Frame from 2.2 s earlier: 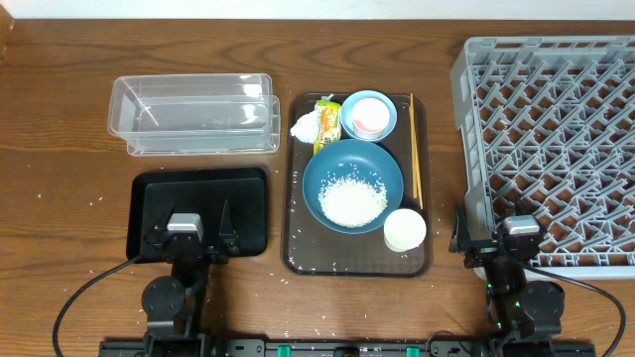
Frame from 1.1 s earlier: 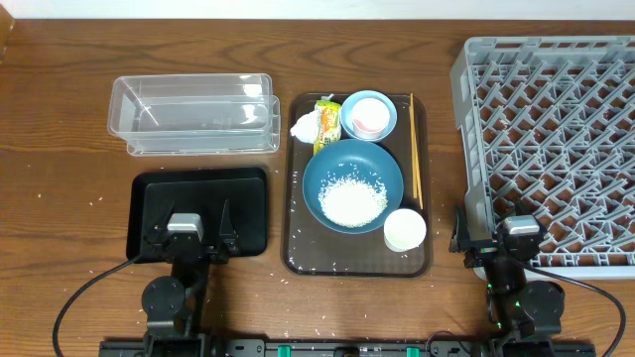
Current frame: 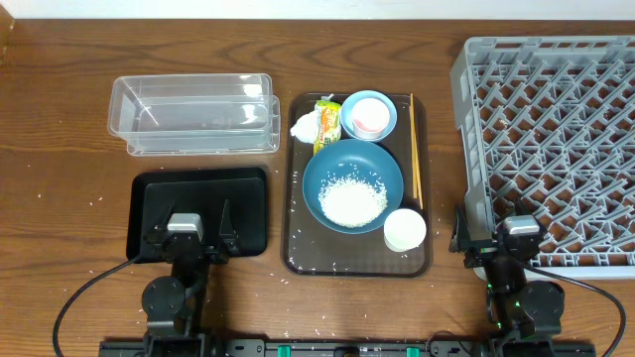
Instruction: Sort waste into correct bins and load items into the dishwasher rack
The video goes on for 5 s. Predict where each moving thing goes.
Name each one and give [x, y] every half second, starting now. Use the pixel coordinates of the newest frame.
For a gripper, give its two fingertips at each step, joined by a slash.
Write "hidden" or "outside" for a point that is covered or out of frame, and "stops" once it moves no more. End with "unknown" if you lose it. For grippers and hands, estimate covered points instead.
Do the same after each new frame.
robot's left gripper: [176, 203]/[226, 203] [176, 203]/[226, 203] [176, 202]/[226, 202] [173, 187]/[228, 193] [167, 183]/[225, 191] [187, 144]/[242, 160] [208, 132]/[260, 158] [220, 125]/[266, 140] [258, 159]/[299, 172] [278, 159]/[322, 178] [299, 144]/[341, 163]

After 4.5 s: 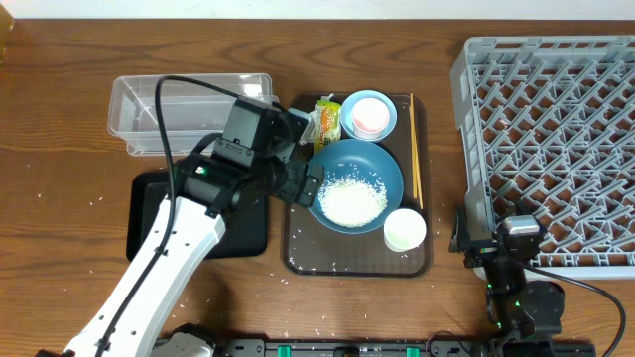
robot's left gripper: [278, 159]/[322, 178] [299, 144]/[341, 163] [342, 170]/[383, 194] [352, 179]/[392, 203] [333, 131]/[381, 138] [282, 135]/[330, 133] [303, 149]/[348, 148] [296, 150]/[341, 150] [287, 161]/[332, 161] [286, 171]/[330, 172] [291, 170]/[331, 170]

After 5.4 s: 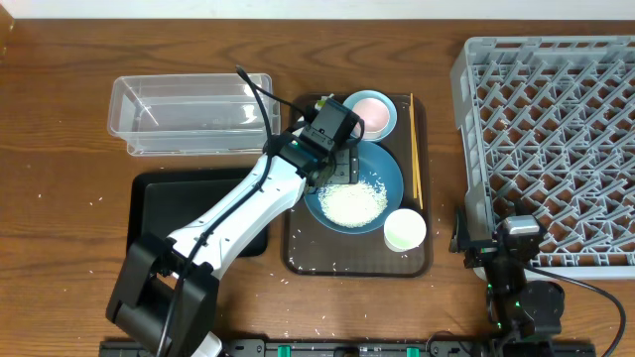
robot's left gripper: [309, 165]/[349, 164] [338, 148]/[377, 148] [372, 167]/[411, 174] [321, 147]/[363, 149] [190, 143]/[232, 130] [108, 161]/[150, 130] [91, 167]/[134, 130] stops
robot's right gripper: [458, 205]/[513, 199] [458, 205]/[513, 199] [458, 205]/[513, 199] [458, 205]/[513, 199] [458, 205]/[513, 199] [447, 206]/[497, 196] [462, 207]/[513, 184] [457, 172]/[515, 151] [411, 193]/[461, 177] [372, 214]/[410, 198] [369, 231]/[399, 223]

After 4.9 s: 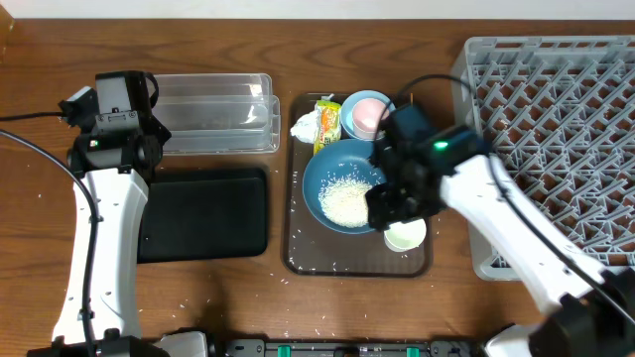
white cup: [405, 230] [405, 230] [405, 230] [405, 230] [411, 226] [444, 170] [544, 126] [587, 99] [595, 85] [578, 97] [576, 105]
robot's right gripper: [369, 225]/[399, 216] [382, 233]/[410, 228] [376, 231]/[399, 228] [381, 231]/[392, 229] [390, 230]/[390, 230] [422, 174]/[422, 174] [542, 108]/[542, 108] [584, 87]/[584, 87] [608, 89]/[608, 89] [584, 101]/[584, 101] [577, 113]/[577, 113]

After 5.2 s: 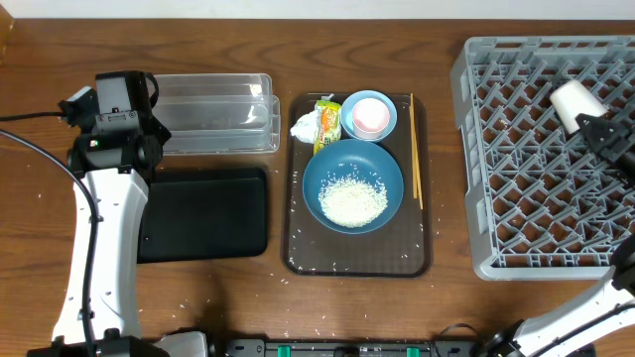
white cup: [578, 106] [578, 123] [579, 132] stops
robot's right gripper: [583, 116]/[583, 116] [595, 134]/[596, 139] outside [523, 95]/[554, 113] [388, 121]/[430, 115] [378, 128]/[425, 117] [374, 113]/[421, 104] [357, 120]/[402, 116] [347, 120]/[388, 111] [337, 86]/[380, 74] [339, 113]/[364, 107]

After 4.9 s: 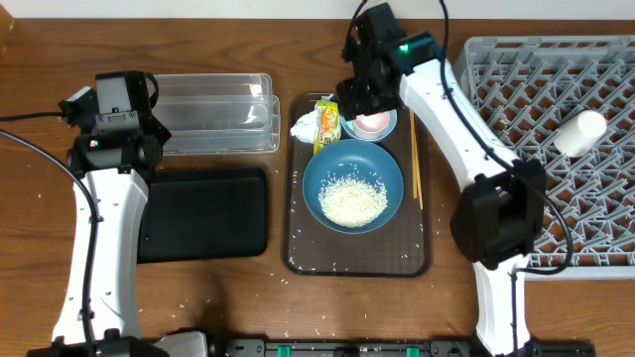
pink cup: [370, 117] [370, 117] [370, 117] hidden hidden hidden [630, 91] [630, 101] [631, 118] [631, 132] [629, 135]
robot's right gripper: [341, 111]/[366, 106] [339, 124]/[356, 120] [351, 124]/[358, 123] [357, 113]/[357, 113] [510, 57]/[510, 57] outside outside outside outside outside outside

